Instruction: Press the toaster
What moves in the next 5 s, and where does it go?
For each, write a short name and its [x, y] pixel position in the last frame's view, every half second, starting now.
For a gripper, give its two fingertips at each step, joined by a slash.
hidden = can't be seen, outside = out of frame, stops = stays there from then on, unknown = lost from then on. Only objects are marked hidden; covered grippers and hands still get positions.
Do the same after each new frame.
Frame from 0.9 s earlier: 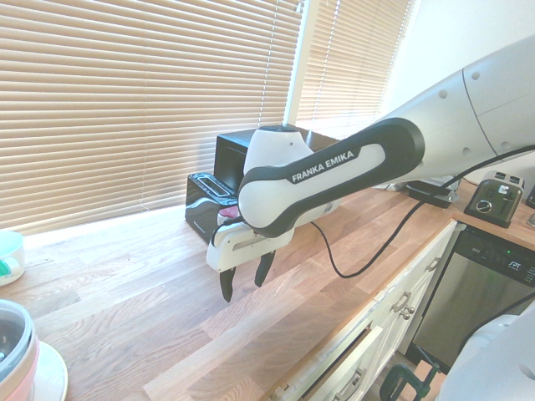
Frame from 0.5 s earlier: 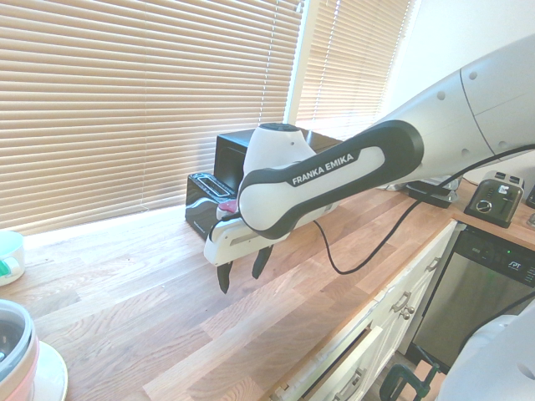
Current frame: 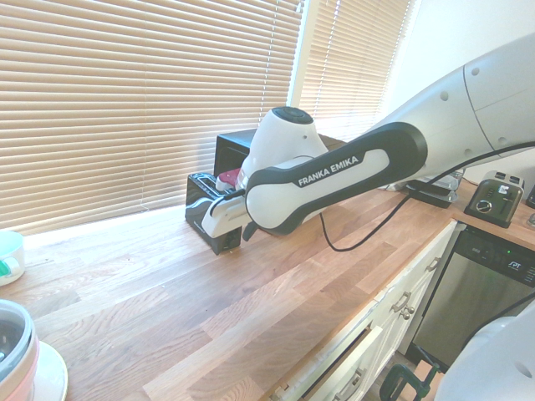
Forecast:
white robot gripper with black fingers: [217, 254]/[246, 241] [214, 223]/[240, 212] [215, 213]/[239, 204] [217, 203]/[241, 195] [217, 200]/[242, 192] [220, 198]/[244, 191] [221, 197]/[244, 190] [222, 199]/[246, 192] [221, 206]/[244, 197] [223, 210]/[246, 201] [226, 211]/[249, 203]

